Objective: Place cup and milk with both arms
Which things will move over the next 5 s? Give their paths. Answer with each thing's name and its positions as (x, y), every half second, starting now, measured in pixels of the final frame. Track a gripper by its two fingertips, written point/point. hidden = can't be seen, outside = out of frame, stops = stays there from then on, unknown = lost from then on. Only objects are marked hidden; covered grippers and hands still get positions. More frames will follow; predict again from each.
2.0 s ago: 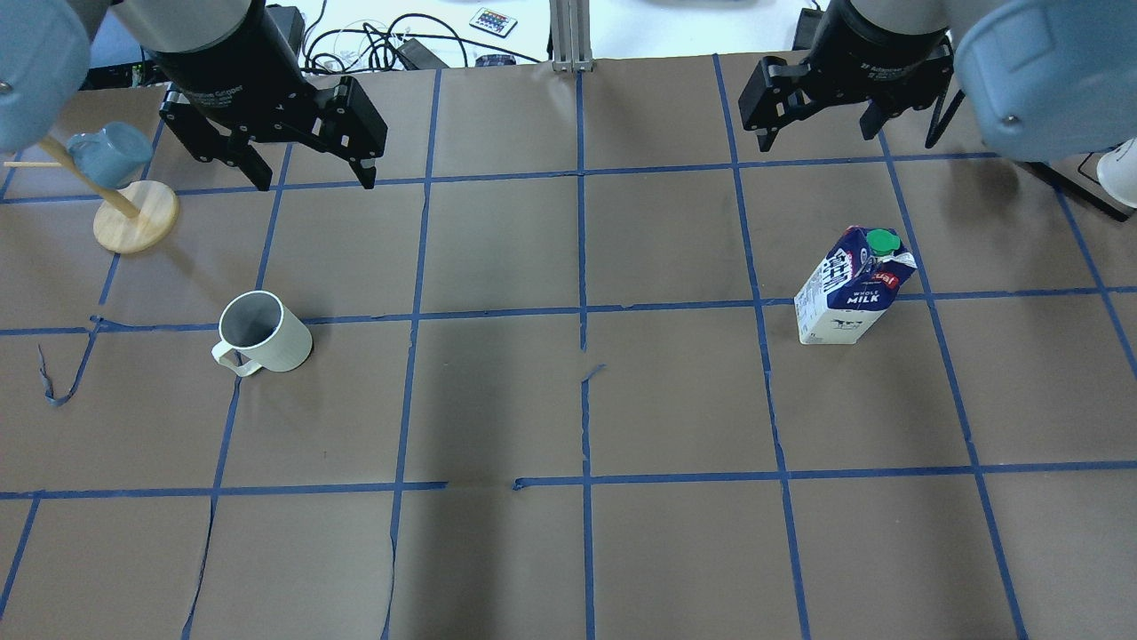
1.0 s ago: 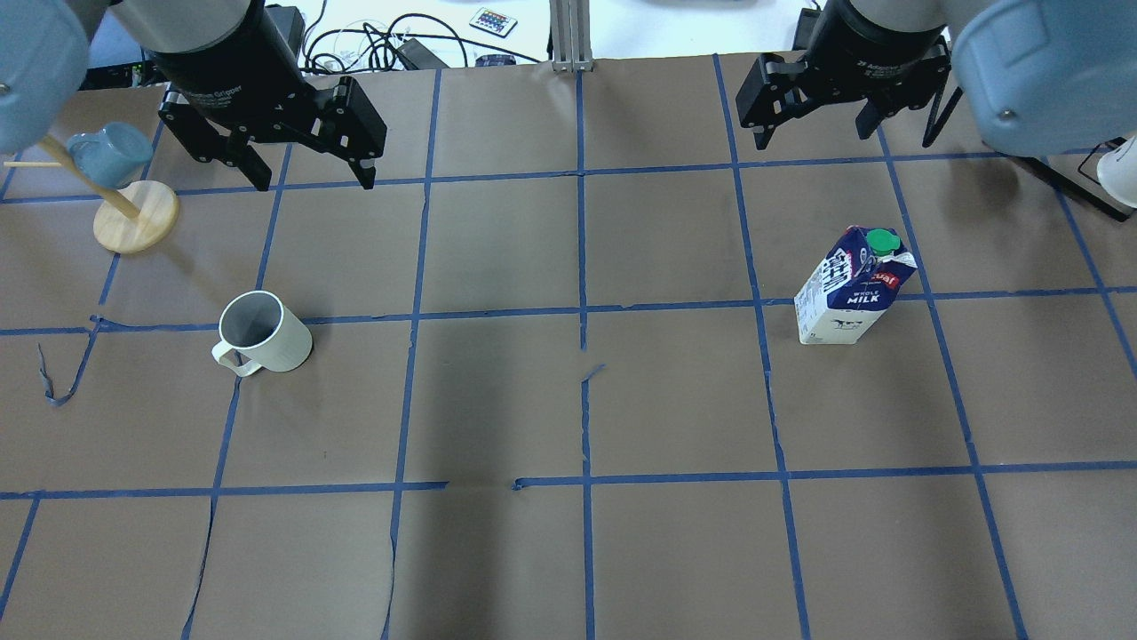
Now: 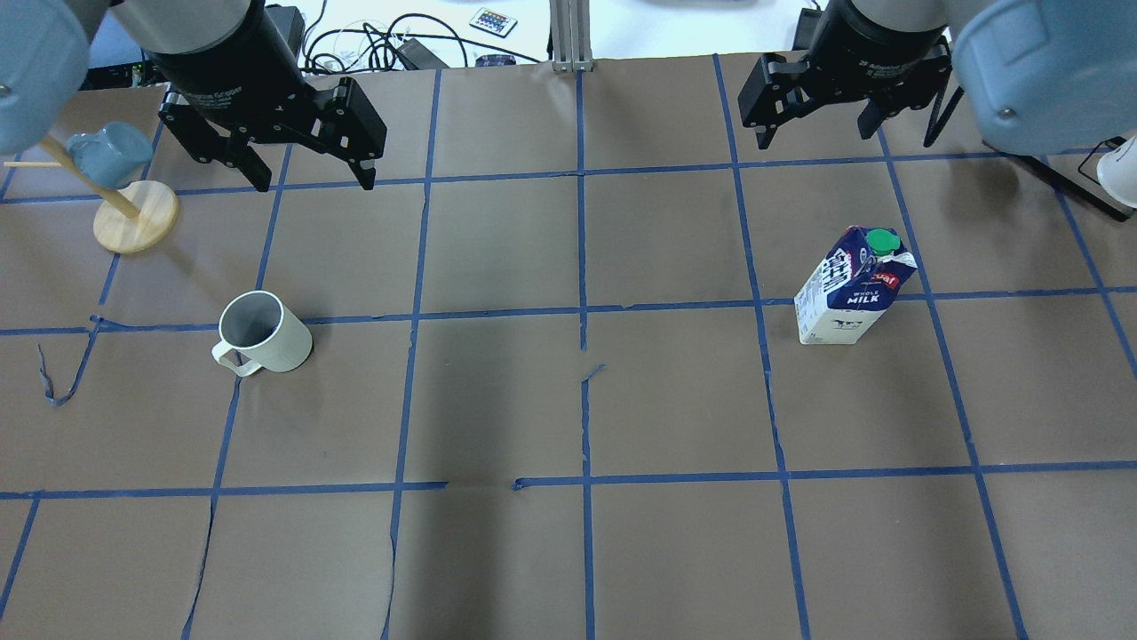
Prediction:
white mug: (265, 332) (265, 332) (265, 332) (265, 332) (266, 335) (269, 328) (364, 322) (482, 317) (546, 309) stops
robot's left gripper: (271, 184)/(366, 180) (266, 191)/(359, 188) (236, 261)/(316, 268) (252, 305)/(314, 316) (277, 335)/(304, 341) (288, 325)/(291, 326) (401, 291)/(404, 291) (542, 286)/(545, 285) (535, 279)/(558, 270) (395, 228)/(471, 212) (282, 210)/(374, 206)
robot's right gripper: (764, 140)/(858, 131) (766, 139)/(859, 131) (766, 140)/(860, 131) (767, 139)/(861, 131) (768, 139)/(861, 131) (767, 140)/(860, 131) (767, 140)/(860, 132) (767, 140)/(860, 132) (768, 143)/(860, 135) (809, 153)/(892, 149) (846, 215)/(921, 213)

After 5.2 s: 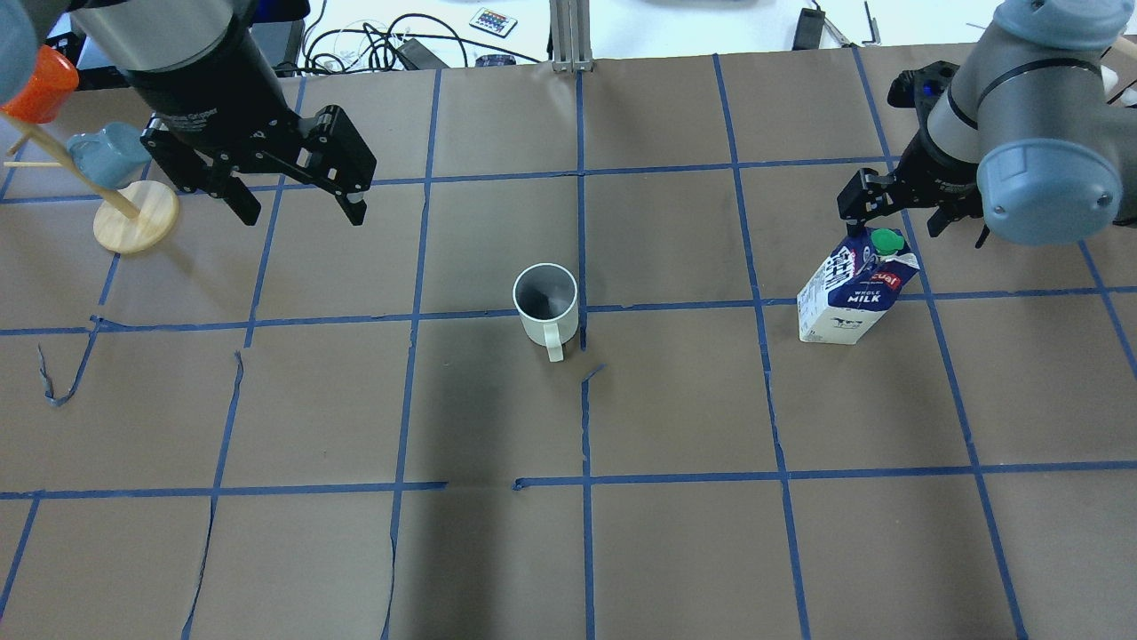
blue and white milk carton: (853, 286) (850, 288) (849, 285) (846, 265) (743, 252) (653, 268) (631, 276) (616, 278) stops
robot's right gripper: (853, 229)/(927, 229) (820, 246)/(893, 246) (826, 265)/(878, 263) (844, 234)/(867, 232) (738, 214)/(760, 213) (641, 242)/(662, 240) (627, 249)/(647, 247) (611, 253)/(628, 251) (606, 257)/(628, 256) (596, 261)/(626, 259) (576, 234)/(646, 233)

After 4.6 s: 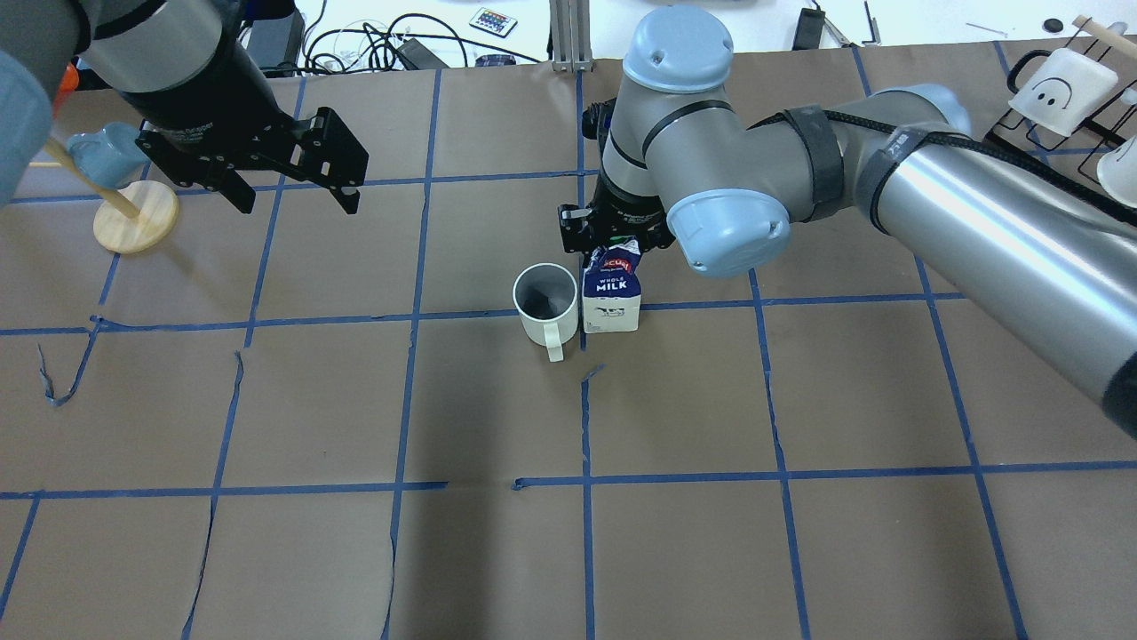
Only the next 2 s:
robot's right gripper: (591, 259)/(629, 258) (581, 213)/(652, 211) (701, 119)/(781, 110) (774, 111)/(866, 101) (774, 132)/(865, 121)

